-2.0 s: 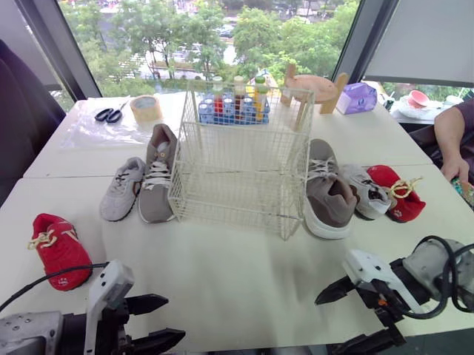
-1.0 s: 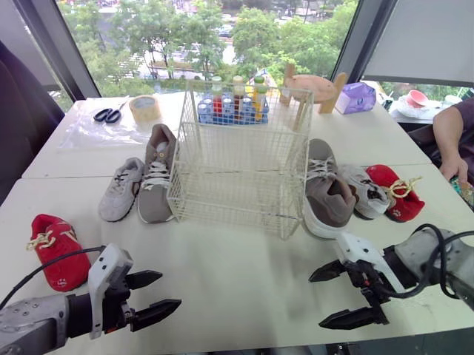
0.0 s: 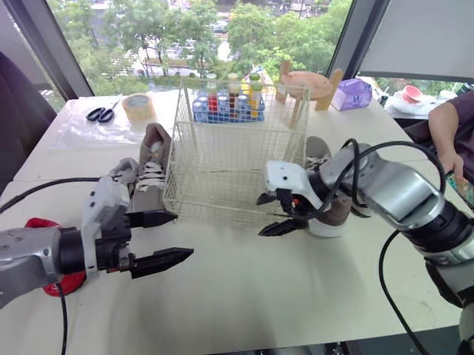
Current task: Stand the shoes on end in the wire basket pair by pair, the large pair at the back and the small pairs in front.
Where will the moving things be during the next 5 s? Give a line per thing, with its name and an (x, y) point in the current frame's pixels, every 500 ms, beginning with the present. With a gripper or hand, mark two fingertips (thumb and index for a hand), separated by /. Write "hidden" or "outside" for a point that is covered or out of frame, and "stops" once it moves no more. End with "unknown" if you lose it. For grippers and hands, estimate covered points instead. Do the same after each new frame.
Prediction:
white wire basket: (236, 158) (236, 151) (237, 151) (239, 152) (239, 152) (238, 152) (241, 153) stops
large brown sneaker: (324, 189) (324, 189) (325, 189) (326, 190) (325, 190) (323, 189) (321, 191) (302, 147) (279, 93) (254, 56) (226, 43)
small white sneaker: (361, 189) (361, 189) (361, 190) (362, 191) (360, 191) (358, 189) (356, 192) (361, 189) (368, 186) (372, 183) (371, 183)
left gripper: (179, 216)/(194, 251) (185, 213)/(202, 245) (189, 211)/(205, 241) (193, 209)/(208, 239) (209, 208)/(222, 237) (218, 214)/(231, 244) (217, 215)/(230, 245) (189, 158)/(199, 184) (155, 87)/(161, 108) (132, 44)/(135, 59) (125, 44)/(130, 49)
right gripper: (256, 203)/(258, 234) (269, 205)/(273, 210) (287, 173)/(283, 181) (308, 132)/(293, 151) (355, 143)/(325, 157) (344, 187)/(319, 190) (333, 194)/(324, 198) (330, 142)/(322, 151) (328, 75)/(318, 91) (328, 37)/(318, 54) (335, 41)/(327, 51)

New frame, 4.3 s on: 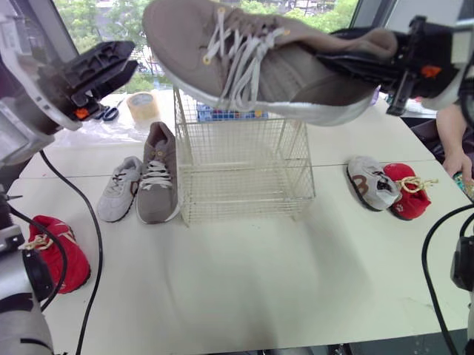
large brown sneaker: (265, 61) (237, 48) (209, 35) (181, 22) (200, 18) (238, 41) (250, 35) hidden hidden (276, 61) (271, 90)
left gripper: (135, 44)/(138, 63) (128, 44)/(132, 53) (121, 43)/(126, 43) (115, 43)/(121, 33) (136, 44)/(141, 35) (163, 75)/(168, 67) (161, 73)/(167, 70) (177, 128)/(197, 135) (171, 146)/(196, 158) (167, 160)/(196, 177) (170, 158)/(199, 174)
right gripper: (326, 35)/(315, 55) (332, 39)/(323, 53) (339, 43)/(332, 50) (345, 47)/(340, 47) (256, 18)/(250, 16) (261, 15)/(253, 11) (259, 21)/(252, 19) outside outside (285, 51)/(274, 60) (283, 69)/(270, 97)

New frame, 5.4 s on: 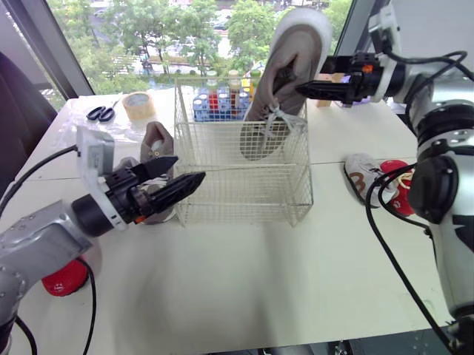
white wire basket: (243, 152) (243, 152) (244, 152) (247, 152) (252, 152) (254, 151) (257, 149) (261, 149) stops
large brown sneaker: (286, 84) (283, 90) (280, 96) (285, 98) (291, 100) (293, 99) (299, 97) stops
large brown sneaker: (156, 175) (157, 175) (157, 175) (161, 173) (164, 172) (159, 144) (141, 54) (188, 10) (234, 29) (237, 58) (237, 85)
small white sneaker: (370, 180) (370, 180) (371, 180) (377, 183) (383, 185) stops
small white sneaker: (117, 190) (118, 190) (118, 189) (123, 188) (127, 186) (127, 184) (129, 182) (134, 179) stops
left gripper: (179, 158)/(206, 173) (144, 134)/(175, 142) (109, 110)/(143, 111) (131, 126)/(154, 124) (153, 146)/(166, 143) (144, 124)/(154, 120) (130, 80)/(138, 77) outside (222, 13)/(238, 16) (221, 45)/(241, 66) (213, 79)/(238, 114)
right gripper: (307, 64)/(295, 89) (338, 61)/(328, 88) (368, 57)/(361, 87) (319, 116)/(319, 155) (277, 160)/(279, 205) (278, 157)/(276, 201) (287, 148)/(282, 187) (310, 132)/(300, 166) (324, 126)/(310, 158) (323, 128)/(310, 158) (321, 130)/(308, 158)

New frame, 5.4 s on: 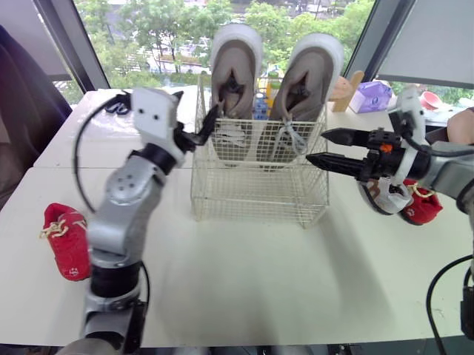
white wire basket: (261, 151) (264, 152) (259, 153) (254, 154) (250, 155) stops
large brown sneaker: (300, 100) (305, 101) (298, 103) (290, 104) (285, 106) (281, 104) (284, 101) stops
large brown sneaker: (235, 95) (240, 95) (233, 98) (226, 101) (221, 104) (216, 101) (218, 98) stops
small white sneaker: (386, 187) (388, 189) (382, 187) (376, 185) (367, 183) (362, 160) (344, 64) (295, 22) (237, 40) (233, 26) (228, 12)
small white sneaker: (135, 180) (137, 180) (134, 183) (132, 186) (127, 189) (124, 190) stops
left gripper: (183, 92)/(219, 104) (187, 141)/(211, 145) (203, 168)/(227, 176) (220, 194)/(244, 208) (216, 192)/(240, 206) (204, 164)/(222, 169) (171, 62)/(189, 71) (167, 4)/(175, 25) (190, 10)/(186, 38) (190, 8)/(188, 24) (190, 7)/(190, 9)
right gripper: (321, 134)/(305, 157) (413, 145)/(383, 146) (405, 165)/(376, 169) (396, 185)/(368, 192) (384, 188)/(372, 190) (380, 166)/(372, 164) (374, 62)/(366, 63) (338, 14)/(331, 22) (290, 31)/(283, 44) (288, 19)/(281, 27) (286, 7)/(278, 10)
hand on the right: outside outside outside (450, 180)/(470, 186) (471, 169)/(473, 182) (468, 153)/(473, 164) outside outside outside outside outside

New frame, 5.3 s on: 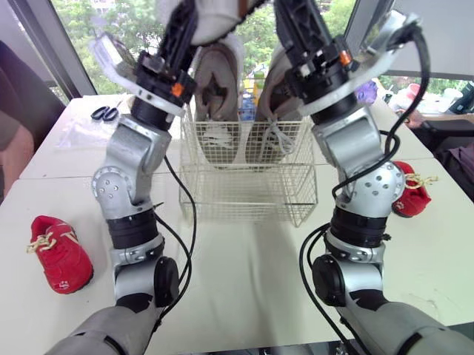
small white sneaker: (226, 4) (242, 17) (281, 29) (309, 64) (293, 129) (284, 151) stops
left gripper: (190, 6)/(191, 0) (204, 32)/(210, 24) (204, 101)/(221, 100) (190, 165)/(217, 173) (178, 169)/(205, 177) (179, 165)/(205, 172) (140, 153)/(170, 157) (121, 149)/(146, 147) (127, 155)/(148, 152) (121, 158)/(138, 159) (112, 160)/(124, 164)
right gripper: (285, 0)/(277, 0) (287, 0)/(278, 0) (318, 0)/(310, 0) (331, 35)/(322, 40) (302, 110)/(292, 125) (297, 120)/(292, 147) (327, 97)/(317, 126) (313, 110)/(309, 148) (292, 129)/(290, 173) (295, 130)/(289, 172) (297, 129)/(288, 169)

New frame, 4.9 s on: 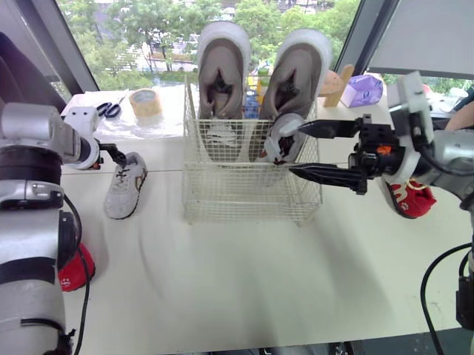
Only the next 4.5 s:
large brown sneaker: (223, 93) (224, 94) (224, 94) (228, 94) (233, 95) stops
small white sneaker: (126, 186) (126, 186) (127, 186) (131, 139) (146, 83) (190, 111) (233, 138) (232, 144) (230, 148) (230, 149)
left gripper: (113, 159)/(124, 163) (115, 170)/(127, 169) (120, 175)/(133, 172) (122, 124)/(141, 143) (132, 62)/(157, 108) (180, 95)/(201, 138) (228, 128)/(244, 167) (194, 129)/(223, 156) (174, 137)/(208, 152) (199, 166)/(221, 171)
right gripper: (297, 129)/(288, 169) (303, 117)/(291, 158) (294, 152)/(288, 196) (280, 181)/(282, 224) (274, 182)/(278, 221) (279, 177)/(282, 214) (285, 172)/(285, 207) (291, 171)/(290, 201) (312, 165)/(306, 188) (379, 146)/(358, 153)

